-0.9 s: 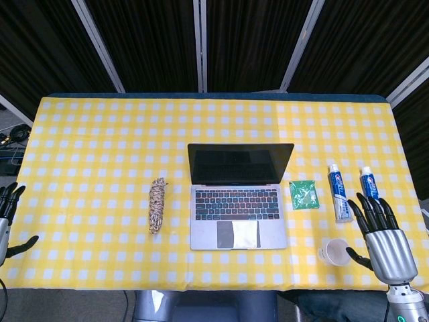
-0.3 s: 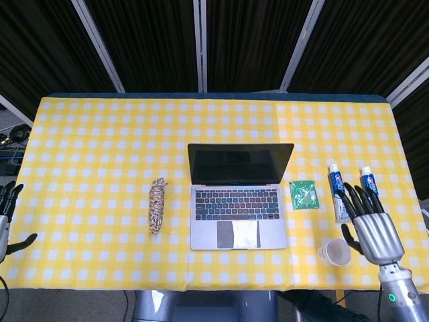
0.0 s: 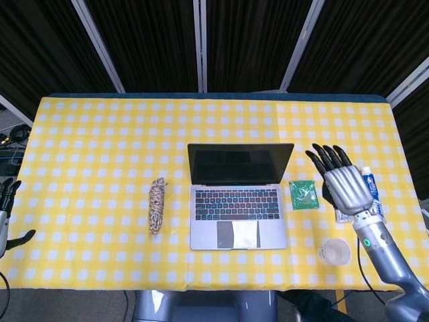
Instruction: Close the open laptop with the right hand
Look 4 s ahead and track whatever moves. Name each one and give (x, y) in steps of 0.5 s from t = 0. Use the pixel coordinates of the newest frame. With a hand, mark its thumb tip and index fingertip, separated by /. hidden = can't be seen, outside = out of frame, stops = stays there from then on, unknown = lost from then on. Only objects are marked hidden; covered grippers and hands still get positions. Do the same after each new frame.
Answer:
silver laptop: (239, 196) (239, 196) (239, 196) (241, 203) (240, 217) (241, 222) stops
right robot hand: (325, 182)/(306, 152) (269, 162)/(253, 139) (244, 159)/(229, 138) (244, 169)/(229, 149) (244, 185)/(231, 174) (241, 213)/(230, 205) (239, 238)/(228, 234) (241, 253)/(230, 250) (245, 253)/(235, 250)

